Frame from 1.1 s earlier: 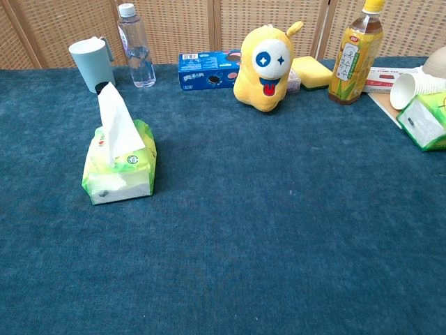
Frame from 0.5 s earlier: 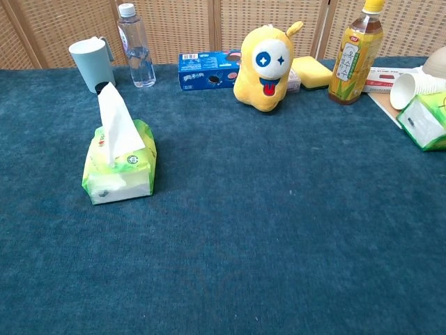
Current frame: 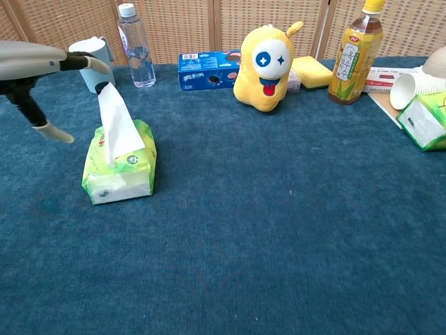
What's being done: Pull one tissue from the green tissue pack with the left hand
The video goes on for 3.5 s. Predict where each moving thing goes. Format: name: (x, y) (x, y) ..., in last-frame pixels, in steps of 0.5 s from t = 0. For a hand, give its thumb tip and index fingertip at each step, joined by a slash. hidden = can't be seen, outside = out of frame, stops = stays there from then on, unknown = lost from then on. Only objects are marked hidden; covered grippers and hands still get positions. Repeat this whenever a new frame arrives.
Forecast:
white tissue: (118, 126) (118, 126) (107, 135) (95, 96) (58, 88) (45, 229) (21, 277) (20, 279)
left robot hand: (72, 140)/(109, 71) (93, 140)/(125, 91) (93, 121)/(92, 112) (68, 68)/(63, 57) outside (21, 160)/(11, 167) (0, 195)/(29, 168) outside

